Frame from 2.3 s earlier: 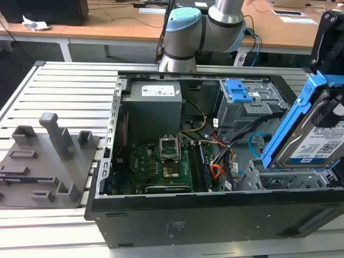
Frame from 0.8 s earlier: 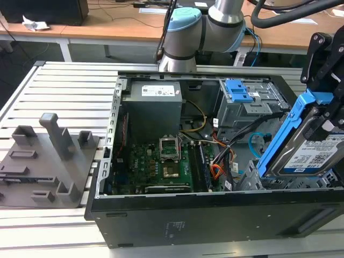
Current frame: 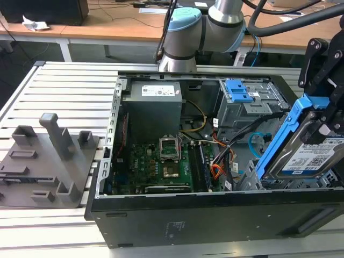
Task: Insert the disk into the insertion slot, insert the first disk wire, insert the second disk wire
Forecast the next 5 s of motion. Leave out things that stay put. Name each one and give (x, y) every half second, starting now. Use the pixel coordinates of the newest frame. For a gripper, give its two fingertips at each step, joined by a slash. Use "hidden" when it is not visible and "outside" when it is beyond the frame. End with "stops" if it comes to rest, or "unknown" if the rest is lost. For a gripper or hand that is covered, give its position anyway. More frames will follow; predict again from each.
hard disk in blue caddy: (312, 144) (310, 140) (309, 137) (308, 133) (306, 130) (305, 135) (303, 138) (300, 143) (296, 149) (292, 157) (287, 165)
gripper: (299, 123)/(309, 138) (298, 125)/(307, 140) (295, 120)/(304, 135) (292, 112)/(301, 125) (295, 112)/(304, 125) (293, 116)/(302, 129) (291, 119)/(300, 132) (289, 123)/(297, 136) (285, 129)/(293, 142) (284, 131)/(291, 144) (283, 131)/(291, 145)

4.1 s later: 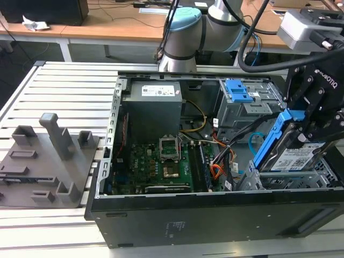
hard disk in blue caddy: (296, 150) (291, 159) (286, 167) (281, 176) (277, 184) stops
gripper: (284, 130)/(292, 143) (283, 131)/(291, 144) (283, 131)/(291, 145) (283, 130)/(292, 146) (284, 134)/(289, 143) (287, 138)/(287, 138) (288, 138)/(288, 138) (287, 141)/(287, 141) (285, 145)/(286, 146) stops

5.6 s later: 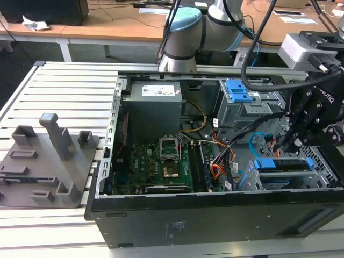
gripper: (286, 144)/(288, 147) (283, 138)/(290, 150) (278, 129)/(285, 140) (278, 125)/(284, 136) (280, 124)/(286, 135) (280, 124)/(286, 135) (279, 127)/(285, 137) (279, 129)/(284, 140) (278, 132)/(284, 142) (279, 133)/(283, 141) (280, 136)/(281, 138)

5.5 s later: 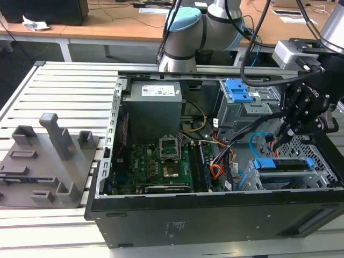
multicoloured power wire with black connector: (275, 145) (277, 146) (280, 147) (281, 147) (281, 148) (281, 150) (282, 151) (283, 152) stops
gripper: (282, 135)/(283, 138) (285, 137)/(286, 139) (287, 141)/(288, 143) (288, 142)/(289, 145) (287, 144)/(289, 146) (287, 146)/(289, 149) (289, 150)/(291, 153) (291, 152)/(293, 155) (293, 154)/(294, 157) stops

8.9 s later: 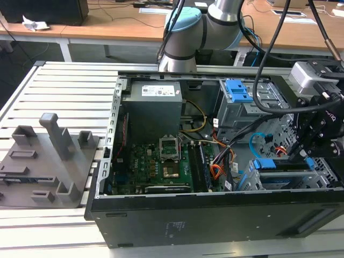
gripper: (293, 154)/(294, 157) (293, 154)/(294, 157) (293, 154)/(295, 157) (293, 153)/(296, 159) (298, 145)/(301, 151) (303, 143)/(303, 143) (301, 143)/(301, 143) (287, 143)/(287, 144) (276, 144)/(277, 144) stops

